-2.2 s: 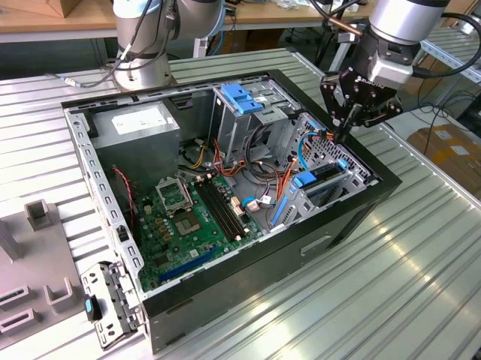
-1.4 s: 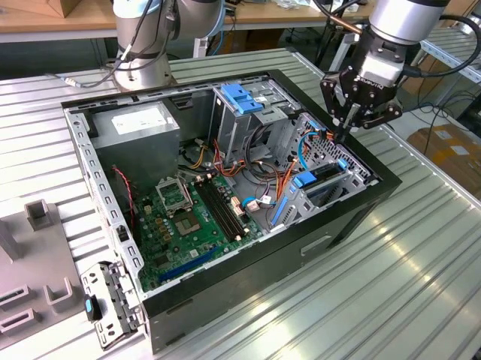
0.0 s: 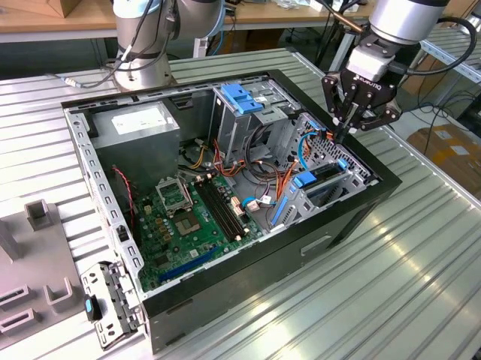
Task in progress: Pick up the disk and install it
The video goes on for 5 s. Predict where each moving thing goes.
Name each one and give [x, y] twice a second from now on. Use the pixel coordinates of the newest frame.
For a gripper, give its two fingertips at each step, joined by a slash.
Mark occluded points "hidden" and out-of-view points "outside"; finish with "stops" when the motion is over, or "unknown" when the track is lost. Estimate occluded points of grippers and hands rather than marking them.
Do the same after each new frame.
black SATA power connector: [337, 139] [336, 139] [336, 139] [335, 140] [334, 140] [334, 140] [334, 141] [333, 141] [332, 142] [331, 144] [328, 148]
gripper: [339, 136]/[343, 138] [338, 137]/[341, 139] [337, 138]/[340, 140] [337, 138]/[340, 140] [337, 138]/[340, 140] [337, 138]/[340, 140] [337, 138]/[340, 140] [335, 139]/[338, 141] [335, 139]/[338, 141] [335, 140]/[338, 143] [333, 144]/[336, 146]

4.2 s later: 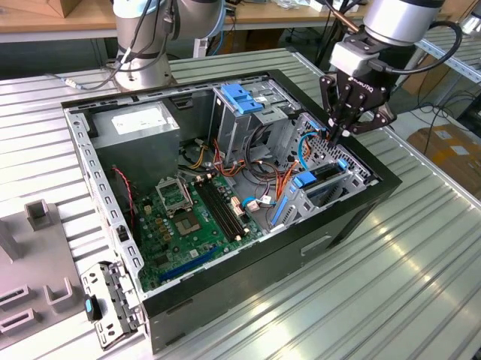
black SATA power connector: [332, 142] [330, 146] [327, 150] [324, 154] [326, 157] [328, 160] stops
gripper: [335, 139]/[338, 142] [335, 142]/[338, 144] [331, 148]/[334, 151] [327, 154]/[330, 156] [330, 156]/[332, 159] [332, 159]/[335, 161] stops

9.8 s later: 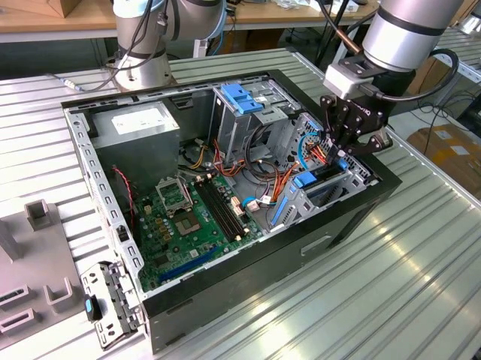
gripper: [334, 160]/[334, 160] [334, 160]/[334, 160] [331, 161]/[332, 161] [335, 155]/[335, 155] [335, 139]/[336, 139] [329, 131]/[329, 131] [326, 129]/[326, 129] [322, 127]/[322, 127] stops

